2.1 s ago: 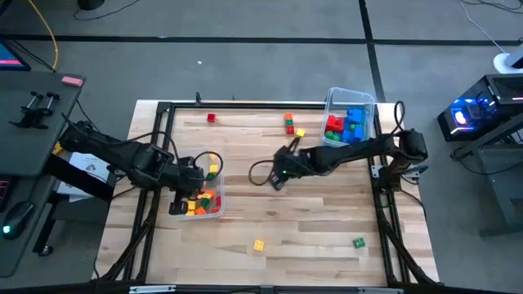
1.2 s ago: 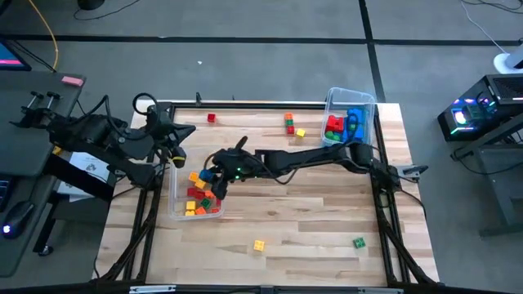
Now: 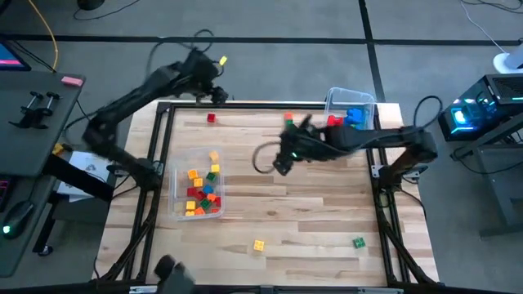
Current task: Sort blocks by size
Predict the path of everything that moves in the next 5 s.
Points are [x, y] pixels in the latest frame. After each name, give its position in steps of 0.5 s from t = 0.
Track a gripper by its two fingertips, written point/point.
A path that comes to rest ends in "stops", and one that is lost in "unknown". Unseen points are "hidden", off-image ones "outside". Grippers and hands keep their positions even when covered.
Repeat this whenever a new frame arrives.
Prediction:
small red block: [211, 118] [211, 118] [211, 118] [211, 118] [214, 118] [227, 138] [193, 173] hidden [191, 198] stops
robot's left gripper: [212, 85]/[222, 93] [211, 111]/[223, 113] [206, 113]/[218, 114] [207, 118]/[219, 119] [211, 118]/[215, 118] [231, 128]/[234, 130] [197, 172]/[200, 175] [186, 179]/[195, 188] [193, 126]/[205, 135] [215, 137]/[225, 143] [206, 139]/[215, 148]
robot's right gripper: [276, 153]/[287, 141] [287, 181]/[300, 173] [287, 183]/[300, 175] [286, 183]/[299, 175] [285, 183]/[298, 176] [285, 171]/[298, 163] [285, 170]/[297, 161] [283, 171]/[296, 161] [278, 172]/[291, 163] stops

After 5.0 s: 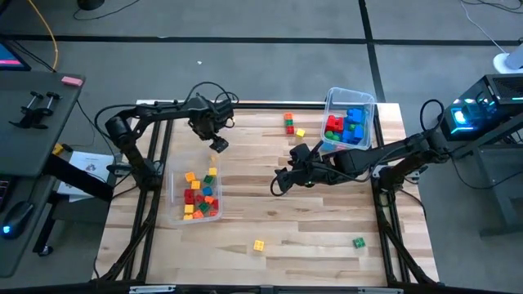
light orange block: [214, 156] [214, 156] [212, 158] [212, 158] [212, 158] [212, 152] [212, 144] hidden hidden hidden hidden
robot's left gripper: [206, 139]/[215, 148] [209, 142]/[220, 148] [200, 146]/[213, 151] [202, 144]/[214, 149] [201, 149]/[211, 156] [205, 134]/[215, 141] [208, 135]/[217, 143] [211, 139]/[220, 147] [215, 143]/[218, 146] [231, 118]/[234, 121] [191, 186]/[194, 190]
robot's right gripper: [275, 171]/[287, 163] [275, 171]/[287, 163] [276, 172]/[288, 163] [276, 171]/[288, 162] [276, 171]/[288, 162] [276, 171]/[288, 162] [276, 171]/[288, 162] [277, 171]/[289, 162] [277, 171]/[289, 162] [278, 165]/[291, 155] [276, 157]/[287, 147]

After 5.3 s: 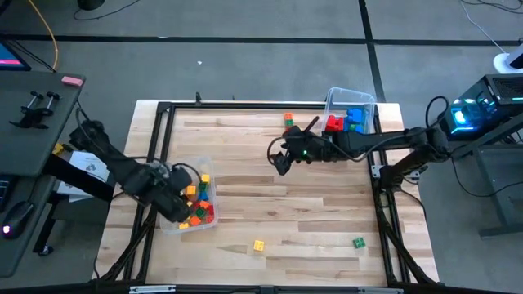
small yellow block: hidden hidden [301, 134] [308, 147] [321, 176] hidden hidden hidden [323, 183] hidden [304, 188]
robot's left gripper: [181, 193]/[186, 199] [196, 177]/[204, 192] [217, 156]/[224, 169] [212, 157]/[217, 170] [211, 154]/[217, 168] [211, 154]/[217, 168] [211, 152]/[217, 165] [211, 152]/[217, 166] [211, 152]/[217, 166] [213, 145]/[216, 161] [207, 128]/[209, 146]
robot's right gripper: [270, 156]/[280, 146] [280, 137]/[292, 131] [298, 128]/[307, 118] [300, 140]/[306, 128] [299, 137]/[305, 126] [280, 153]/[287, 139] [325, 187]/[327, 172] [322, 190]/[323, 176] [319, 188]/[320, 176] [300, 179]/[301, 176] [275, 167]/[275, 166]

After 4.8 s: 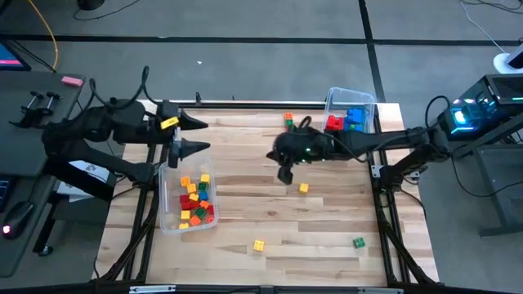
small yellow block: [303, 188] [304, 188] [305, 188] hidden [239, 167] [207, 181] [205, 193] [208, 197] stops
robot's left gripper: [209, 126]/[210, 144] [210, 132]/[213, 149] [213, 133]/[216, 151] [214, 134]/[217, 151] [214, 133]/[217, 151] [215, 132]/[218, 150] [215, 132]/[218, 150] [204, 120]/[207, 139] [210, 98]/[220, 109] [222, 107]/[232, 116] [221, 109]/[230, 121]
robot's right gripper: [267, 156]/[267, 156] [301, 186]/[304, 176] [302, 197]/[307, 184] [300, 196]/[302, 186] [246, 172]/[248, 165] [200, 187]/[202, 179] [202, 191]/[205, 171] [252, 151]/[259, 134] [281, 116]/[296, 111] [281, 121]/[295, 118] [281, 126]/[295, 125]

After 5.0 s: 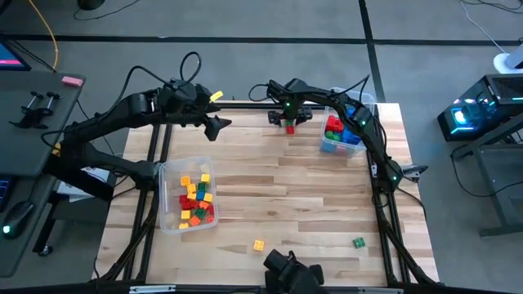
small green block: [288, 123] [289, 115] [289, 110] hidden hidden [247, 131] [214, 166] [200, 188] [209, 207] stops
robot's left gripper: [221, 109]/[230, 121] [221, 109]/[230, 122] [219, 106]/[229, 119] [217, 100]/[227, 112] [217, 101]/[228, 113] [221, 99]/[229, 112] [218, 85]/[224, 96] [221, 91]/[225, 103] [220, 92]/[224, 102] [224, 93]/[229, 102] [229, 97]/[234, 108]
robot's right gripper: [281, 126]/[295, 125] [286, 125]/[294, 124] [291, 103]/[297, 100] [340, 103]/[347, 101] [328, 101]/[335, 101] [235, 145]/[237, 141] [205, 176]/[206, 169] [195, 197]/[197, 183] [246, 207]/[245, 187] [262, 247]/[263, 226] [251, 258]/[254, 237]

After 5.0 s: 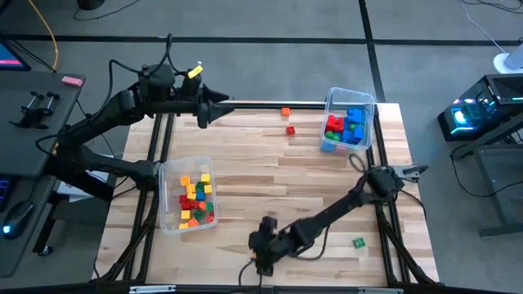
robot's left gripper: [229, 97]/[234, 108] [229, 99]/[234, 110] [229, 101]/[233, 111] [227, 102]/[227, 113] [200, 88]/[194, 103] [206, 89]/[202, 101] [216, 92]/[215, 106] [265, 116]/[272, 126] [292, 118]/[300, 128] [286, 123]/[291, 135] [287, 122]/[290, 129]
robot's right gripper: [251, 258]/[254, 237] [251, 261]/[255, 240] [255, 259]/[259, 240] [255, 241]/[257, 233] [214, 199]/[216, 190] [195, 194]/[202, 180] [243, 169]/[251, 150] [310, 159]/[324, 152] [312, 161]/[324, 153] [312, 153]/[325, 148] [309, 149]/[321, 146]

